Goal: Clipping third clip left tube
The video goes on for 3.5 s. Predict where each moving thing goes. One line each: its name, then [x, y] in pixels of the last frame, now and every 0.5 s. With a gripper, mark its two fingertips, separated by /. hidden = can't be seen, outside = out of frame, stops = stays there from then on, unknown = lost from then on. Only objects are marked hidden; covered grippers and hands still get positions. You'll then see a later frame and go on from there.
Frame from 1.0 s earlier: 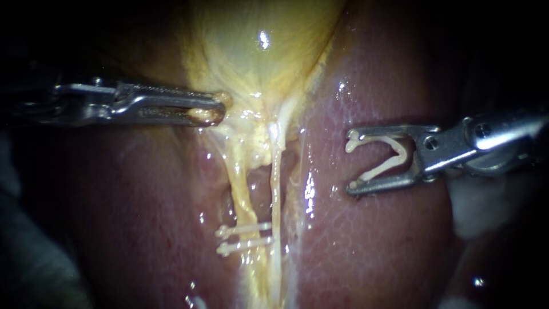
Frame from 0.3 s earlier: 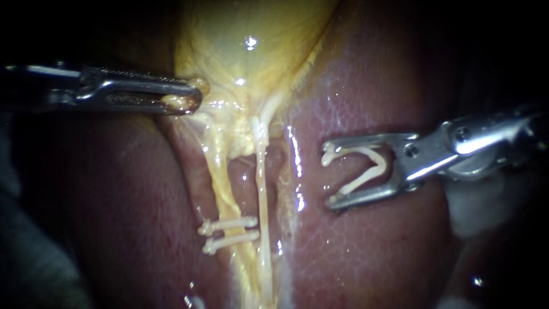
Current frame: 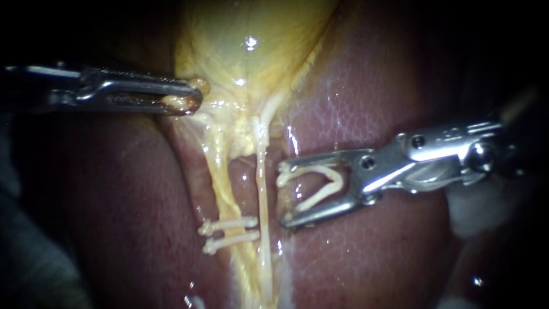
white plastic clip: [311, 184] [271, 176] [264, 184] [243, 185] [223, 187] [212, 181] [210, 178] [211, 174]
right gripper: [280, 166]/[281, 223] [241, 160]/[242, 207] [237, 173]/[239, 213] [214, 175]/[216, 214] [191, 177]/[194, 214] [179, 173]/[182, 204] [177, 175]/[179, 190] [178, 173]/[180, 181]

